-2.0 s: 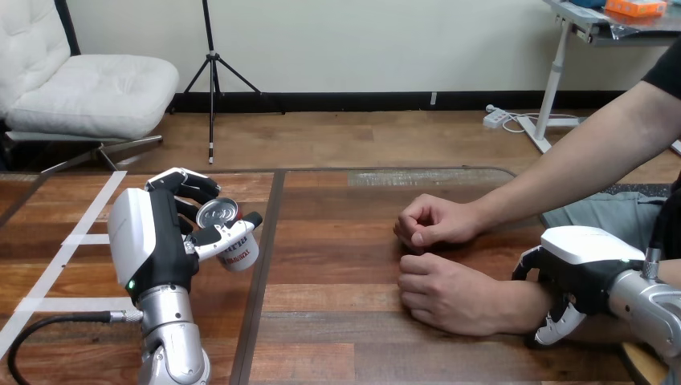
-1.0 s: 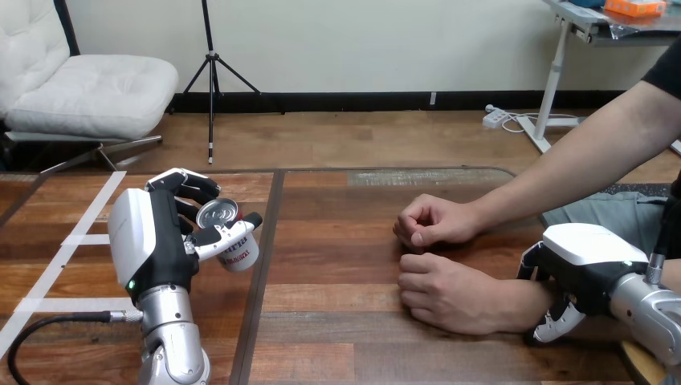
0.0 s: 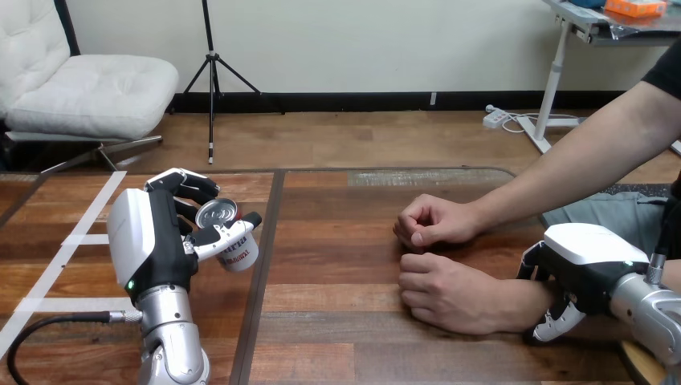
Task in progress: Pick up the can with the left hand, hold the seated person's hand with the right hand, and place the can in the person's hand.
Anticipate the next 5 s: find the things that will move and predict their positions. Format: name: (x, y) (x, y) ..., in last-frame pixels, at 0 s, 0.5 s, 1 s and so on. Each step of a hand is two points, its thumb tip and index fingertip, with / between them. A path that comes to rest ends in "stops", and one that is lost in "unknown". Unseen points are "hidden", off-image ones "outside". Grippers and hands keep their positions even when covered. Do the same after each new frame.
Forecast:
right robot hand: (531, 338)/(519, 277) (531, 338)/(518, 275) (529, 337)/(514, 268) (527, 336)/(510, 256) (525, 334)/(509, 250) (525, 333)/(508, 251) (526, 331)/(508, 254) (526, 328)/(510, 257) (527, 327)/(511, 261) (529, 327)/(513, 266) (529, 328)/(516, 268)

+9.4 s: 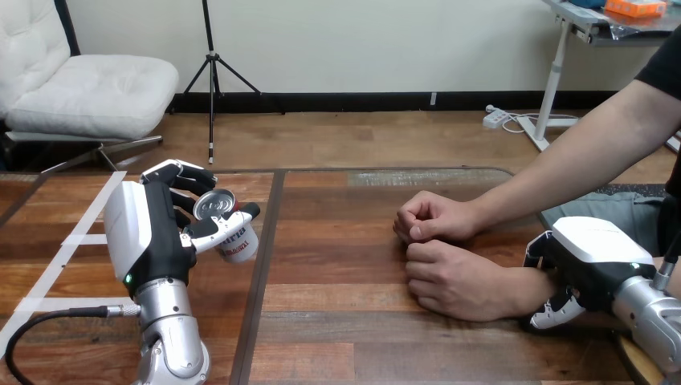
red and white can: (227, 227) (233, 226) (240, 225) (250, 225) (273, 230) (296, 235) (318, 241) (335, 240) (340, 239) (344, 242) (349, 245)
left robot hand: (256, 207)/(215, 184) (263, 207)/(221, 184) (269, 207)/(227, 183) (279, 208)/(237, 184) (302, 214)/(261, 188) (324, 220)/(285, 193) (346, 226)/(308, 199) (365, 228)/(327, 197) (371, 228)/(334, 196) (376, 231)/(340, 198) (382, 236)/(346, 201)
right robot hand: (526, 323)/(526, 269) (525, 327)/(524, 271) (525, 331)/(523, 272) (524, 333)/(521, 272) (519, 329)/(517, 266) (515, 324)/(513, 261) (510, 320)/(510, 256) (505, 313)/(506, 247) (499, 307)/(500, 240) (496, 305)/(496, 237) (493, 304)/(492, 236)
human hand on the right: (419, 244)/(411, 255) (414, 247)/(404, 258) (409, 250)/(397, 261) (403, 251)/(388, 263) (397, 247)/(371, 266) (392, 243)/(354, 269) (385, 237)/(340, 274) (379, 229)/(328, 270) (373, 220)/(320, 265) (372, 220)/(316, 268) (372, 223)/(314, 273)

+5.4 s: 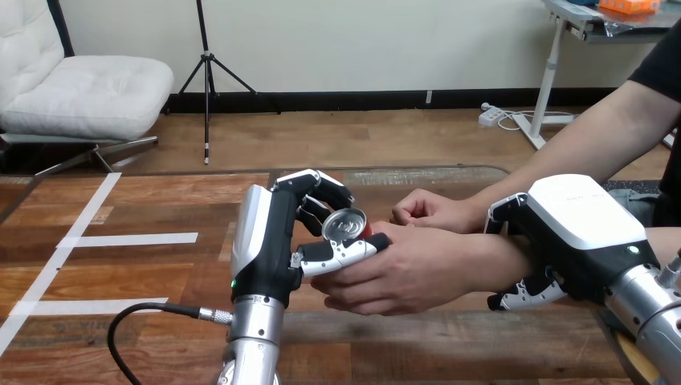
red and white can: (352, 248) (360, 250) (368, 252) (373, 252) (376, 249) (378, 249) (380, 247) (386, 241) (391, 235) (396, 230) (400, 230)
left robot hand: (387, 239)/(350, 203) (395, 244)/(359, 206) (403, 248)/(369, 208) (410, 248)/(375, 208) (414, 246)/(378, 206) (417, 246)/(380, 205) (419, 246)/(386, 200) (431, 248)/(390, 181) (446, 250)/(394, 158) (456, 253)/(399, 144) (461, 257)/(404, 143)
right robot hand: (491, 303)/(490, 235) (491, 303)/(490, 235) (491, 303)/(490, 236) (492, 303)/(490, 236) (491, 301)/(489, 235) (491, 302)/(488, 235) (491, 304)/(489, 238) (493, 306)/(488, 237) (496, 307)/(485, 235) (496, 313)/(479, 230) (495, 324)/(467, 221)
human hand on the right: (372, 225)/(312, 278) (378, 226)/(325, 275) (383, 227)/(338, 273) (387, 227)/(346, 272) (391, 224)/(350, 272) (392, 223)/(352, 272) (394, 222)/(354, 269) (400, 220)/(356, 257) (406, 217)/(359, 244) (411, 214)/(362, 235) (415, 213)/(365, 233)

